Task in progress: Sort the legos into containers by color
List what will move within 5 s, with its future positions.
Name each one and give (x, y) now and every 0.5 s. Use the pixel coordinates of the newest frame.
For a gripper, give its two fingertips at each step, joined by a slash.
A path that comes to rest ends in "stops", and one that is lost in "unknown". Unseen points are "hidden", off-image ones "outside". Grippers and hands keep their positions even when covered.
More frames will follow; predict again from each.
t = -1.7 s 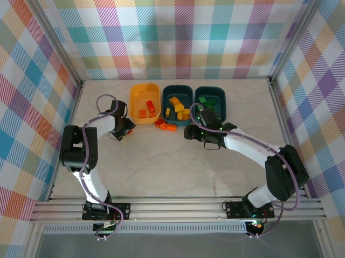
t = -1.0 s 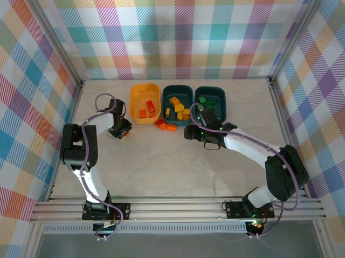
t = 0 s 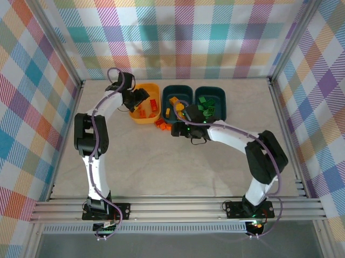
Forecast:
long orange lego brick: (171, 127) hidden hidden (176, 128) hidden hidden hidden hidden (148, 116) stops
robot's left gripper: (138, 107)/(147, 98) (126, 127)/(137, 117) (125, 142)/(136, 132) (125, 143)/(137, 134) (125, 146)/(136, 136) (125, 147)/(136, 137) (125, 163)/(137, 150) (123, 166)/(136, 153) (125, 166)/(137, 153) (126, 162)/(138, 149) (126, 162)/(138, 149)
robot's right gripper: (174, 131)/(189, 132) (165, 127)/(180, 129) (171, 128)/(185, 130) (177, 133)/(192, 133) (171, 129)/(186, 129) (178, 132)/(186, 132) (156, 118)/(164, 117) (143, 113)/(155, 111) (156, 120)/(169, 118) (157, 128)/(170, 126) (157, 127)/(167, 126)

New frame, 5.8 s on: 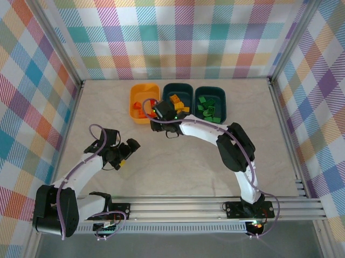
red lego brick: hidden hidden (160, 123) hidden hidden hidden hidden hidden hidden hidden (153, 111)
robot's left gripper: (124, 161)/(137, 148) (119, 160)/(131, 146) (121, 160)/(133, 146) (121, 160)/(133, 146) (121, 160)/(134, 147) (121, 160)/(134, 147) (122, 161)/(134, 147) (123, 162)/(135, 148) (122, 150)/(135, 138) (117, 123)/(129, 110) (114, 124)/(131, 116)
robot's right gripper: (155, 123)/(161, 122) (147, 109)/(154, 108) (153, 116)/(166, 115) (153, 125)/(166, 124) (153, 125)/(165, 123) (153, 124)/(163, 122) (156, 131)/(165, 129) (145, 107)/(154, 106) (152, 108)/(167, 105) (176, 114)/(195, 108) (209, 119)/(229, 116)

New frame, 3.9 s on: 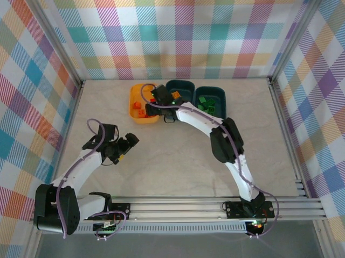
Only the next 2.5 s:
robot's left gripper: (123, 155)/(136, 142) (117, 124)/(130, 112) (116, 124)/(133, 114) (111, 127)/(131, 124) (108, 120)/(127, 118) (108, 129)/(126, 127)
robot's right gripper: (150, 109)/(164, 106) (169, 112)/(188, 106) (204, 120)/(224, 116) (210, 130)/(228, 123) (222, 129)/(240, 125) (228, 122)/(246, 122)

